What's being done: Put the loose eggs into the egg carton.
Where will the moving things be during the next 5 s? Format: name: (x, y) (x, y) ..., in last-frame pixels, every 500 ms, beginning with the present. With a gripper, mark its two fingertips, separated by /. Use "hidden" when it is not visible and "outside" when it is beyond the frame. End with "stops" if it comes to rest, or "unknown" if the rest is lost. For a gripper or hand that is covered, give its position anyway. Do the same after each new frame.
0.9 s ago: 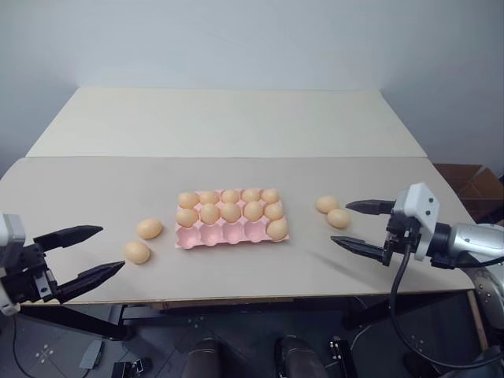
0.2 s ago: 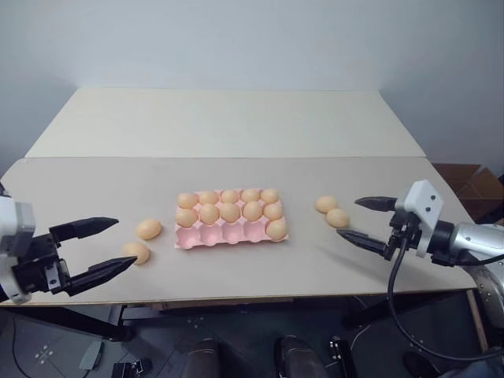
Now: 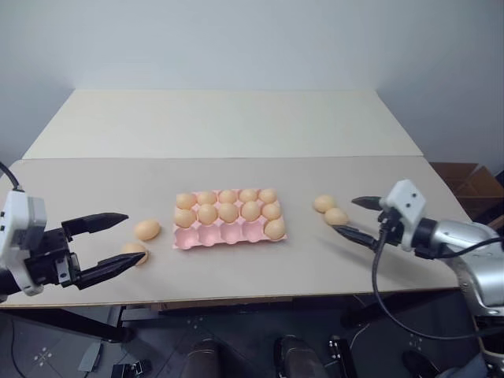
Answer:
brown egg: (335, 217) (337, 222) (301, 208) (250, 225) (251, 230) (249, 231) (251, 231) (248, 231) hidden (251, 231) (248, 231)
brown egg: (324, 204) (322, 203) (320, 204) (324, 205) (324, 205) (321, 203) (323, 204) (278, 198) (234, 223) (228, 231) (226, 232)
left gripper: (129, 217)/(146, 253) (131, 216)/(147, 253) (126, 220)/(144, 257) (126, 217)/(145, 254) (110, 223)/(130, 254) (108, 226)/(128, 258) (116, 222)/(135, 255) (116, 222)/(136, 255) (116, 221)/(135, 255) (114, 223)/(134, 256) (110, 228)/(134, 258)
right gripper: (351, 201)/(332, 226) (332, 213)/(320, 224) (294, 197)/(284, 212) (249, 206)/(234, 227) (309, 201)/(292, 231) (336, 197)/(316, 225) (327, 196)/(311, 215) (278, 188)/(266, 206) (237, 211)/(223, 230) (278, 193)/(262, 223) (312, 213)/(305, 249)

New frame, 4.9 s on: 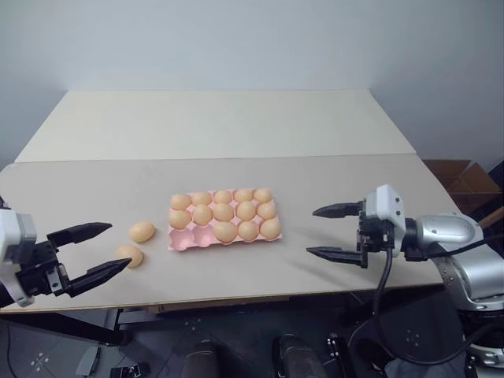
brown egg: (129, 257) (134, 254) (132, 253) (152, 239) (186, 229) (206, 234) stops
brown egg: (142, 232) (146, 230) (146, 230) (148, 229) (150, 228) (146, 230) (148, 229) (149, 228) (147, 229) (158, 222) (178, 229)
left gripper: (112, 225)/(132, 258) (105, 241)/(139, 258) (122, 246)/(145, 255) (149, 233)/(169, 244) (178, 218)/(199, 236) (165, 199)/(191, 222) (107, 231)/(136, 255) (109, 222)/(139, 239) (132, 220)/(152, 231) (154, 214)/(169, 225) (172, 211)/(187, 232)
right gripper: (312, 213)/(306, 249) (311, 211)/(305, 247) (309, 210)/(302, 247) (308, 209)/(300, 246) (308, 206)/(298, 243) (307, 203)/(295, 239) (306, 208)/(297, 246) (306, 206)/(298, 245) (306, 202)/(297, 241) (306, 199)/(295, 238) (307, 197)/(295, 235)

